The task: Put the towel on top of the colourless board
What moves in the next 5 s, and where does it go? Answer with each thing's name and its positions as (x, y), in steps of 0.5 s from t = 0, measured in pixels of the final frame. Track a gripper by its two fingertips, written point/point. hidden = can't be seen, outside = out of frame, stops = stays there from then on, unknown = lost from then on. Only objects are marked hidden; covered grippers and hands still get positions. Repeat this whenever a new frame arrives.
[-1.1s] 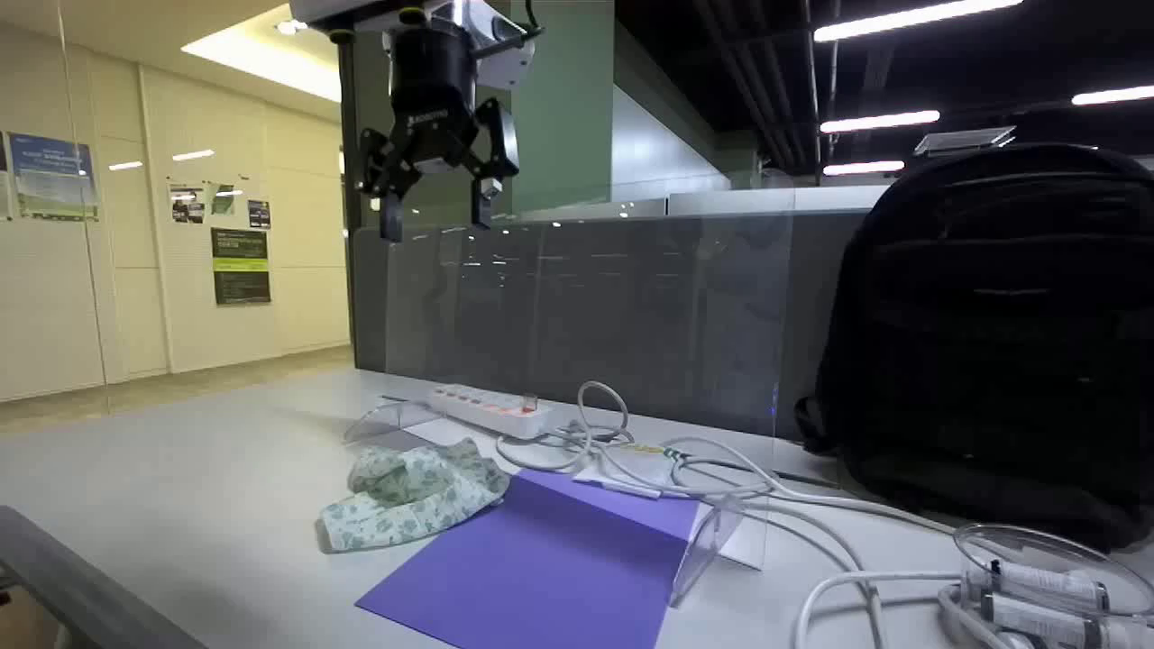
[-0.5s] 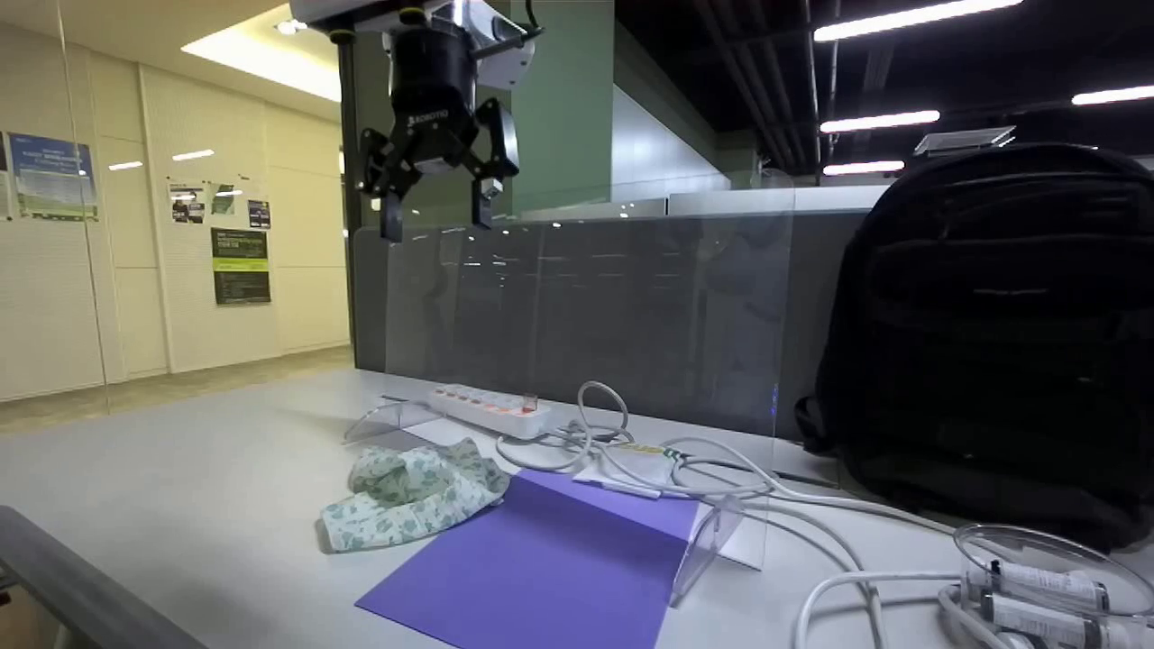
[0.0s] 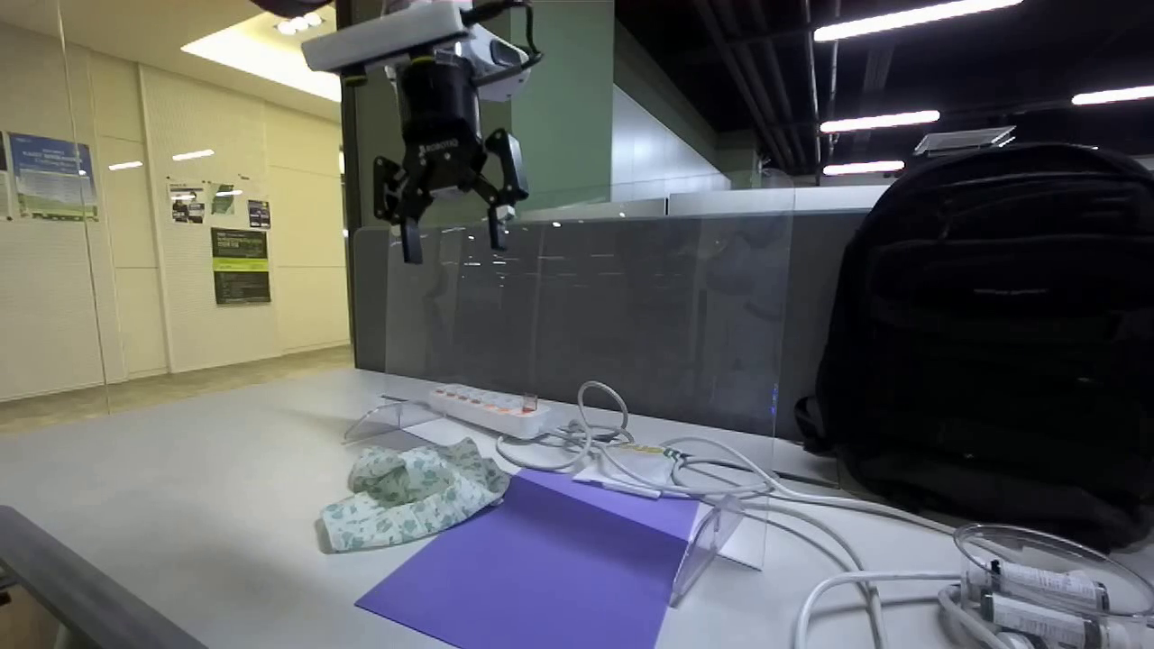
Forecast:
green floral towel: (411, 496) (411, 496) (411, 496) (411, 496) (411, 496) (411, 496) (411, 496) (410, 493) (407, 458) (398, 362) (398, 323)
black two-finger gripper: (413, 263)/(498, 249) (404, 312)/(489, 298) (395, 360)/(481, 347) (391, 406)/(477, 392) (404, 443)/(484, 424) (406, 470)/(476, 451) (417, 485)/(457, 468) (417, 462)/(428, 456) (411, 402)/(416, 398) (400, 292)/(406, 288) (400, 247)/(406, 243)

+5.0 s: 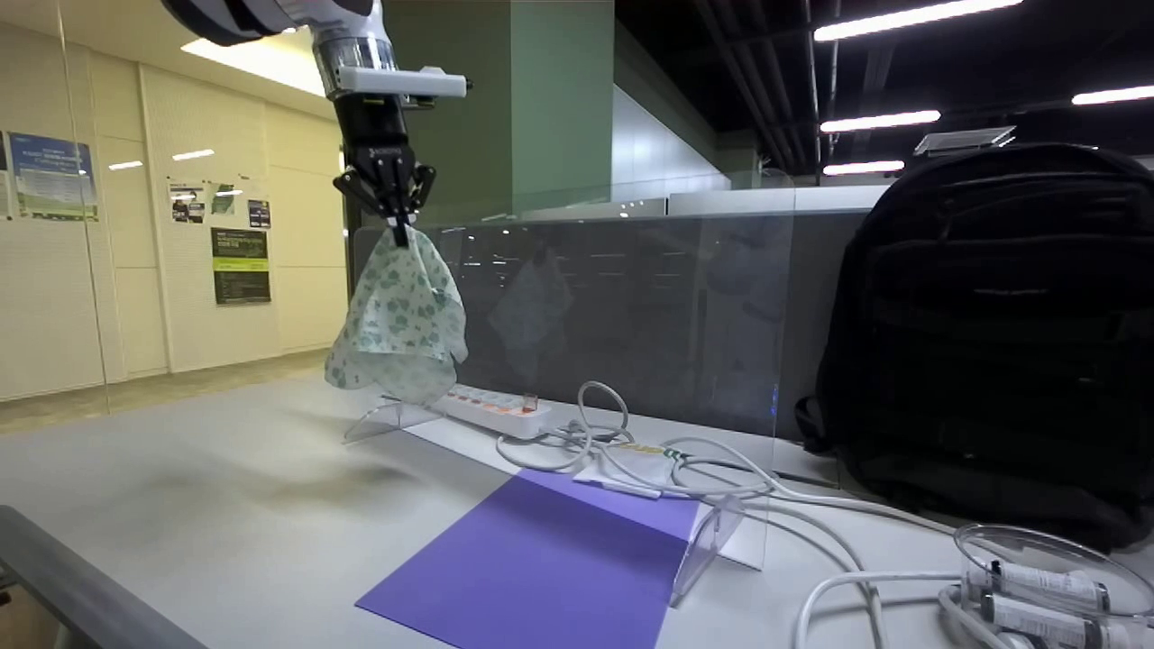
green floral towel: (398, 323) (411, 263) (426, 180) (461, 143) (480, 160) (479, 180) (478, 193) (480, 200) (482, 207) stops
black two-finger gripper: (400, 247)/(406, 243) (415, 191)/(421, 188) (440, 112)/(445, 108) (472, 79)/(477, 76) (484, 101)/(490, 97) (475, 125)/(481, 121) (464, 142)/(471, 138) (461, 155)/(474, 151) (458, 168)/(476, 163) (453, 176)/(480, 169) (445, 178)/(485, 167)

